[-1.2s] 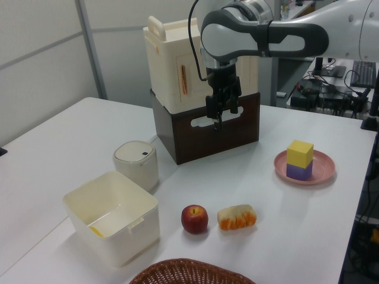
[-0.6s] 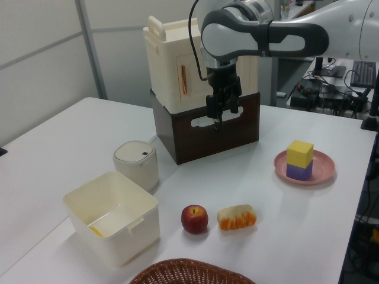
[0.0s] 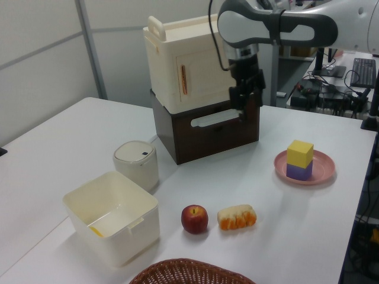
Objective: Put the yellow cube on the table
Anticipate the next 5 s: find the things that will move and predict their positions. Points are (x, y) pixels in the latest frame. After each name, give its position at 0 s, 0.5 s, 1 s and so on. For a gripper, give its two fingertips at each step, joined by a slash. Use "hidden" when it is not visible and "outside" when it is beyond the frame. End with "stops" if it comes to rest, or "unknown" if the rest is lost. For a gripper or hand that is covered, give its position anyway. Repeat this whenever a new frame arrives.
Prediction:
yellow cube: (300, 154) (300, 154) (300, 154) (300, 154) (299, 154) (296, 154) (279, 150) (250, 161) (225, 173) (207, 185) (207, 185)
gripper: (259, 107)/(245, 120) (297, 108)/(284, 118) (309, 128)/(299, 137) (304, 136)/(292, 148) (306, 140)/(297, 152) (301, 145)/(296, 152) (285, 138)/(281, 146) (253, 151)/(247, 159) (232, 163)/(223, 173) (223, 158)/(210, 173) (223, 121)/(208, 135)

